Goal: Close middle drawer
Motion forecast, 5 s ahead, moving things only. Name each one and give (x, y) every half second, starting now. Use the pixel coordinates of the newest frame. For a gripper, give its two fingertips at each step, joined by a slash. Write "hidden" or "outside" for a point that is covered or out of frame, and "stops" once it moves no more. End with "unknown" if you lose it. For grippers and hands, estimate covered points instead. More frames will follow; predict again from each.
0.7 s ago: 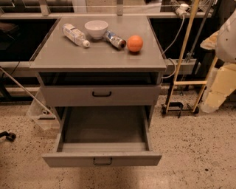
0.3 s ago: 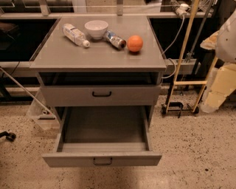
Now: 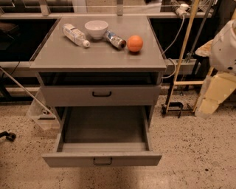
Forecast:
gray drawer with black handle: (103, 137) (103, 137) (103, 137) (103, 137) (103, 137) (103, 137) (103, 137) (103, 137) (103, 137) (103, 136) (103, 132)
robot gripper: (201, 116)/(196, 53) (177, 143)/(174, 84) (162, 161)/(160, 105) (155, 170)/(153, 116) (147, 180)/(144, 126) (138, 188)/(134, 142) (136, 188)/(134, 154) (136, 188)/(136, 160) (134, 188)/(136, 161) (129, 188)/(134, 159) (116, 183)/(122, 149)

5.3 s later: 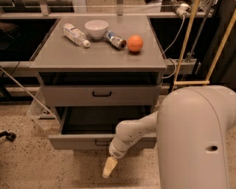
gray drawer with black handle: (104, 127) (104, 127) (104, 124) (104, 120) (104, 118) stops
robot gripper: (105, 176)/(112, 142) (105, 174)/(112, 140) (104, 169)/(111, 135) (102, 167)/(109, 131) (97, 156)/(108, 123) (98, 151)/(110, 120) (101, 148)/(116, 118) (105, 143)/(122, 117) (112, 140)/(132, 116) (120, 137)/(148, 118) (123, 145)/(161, 127)

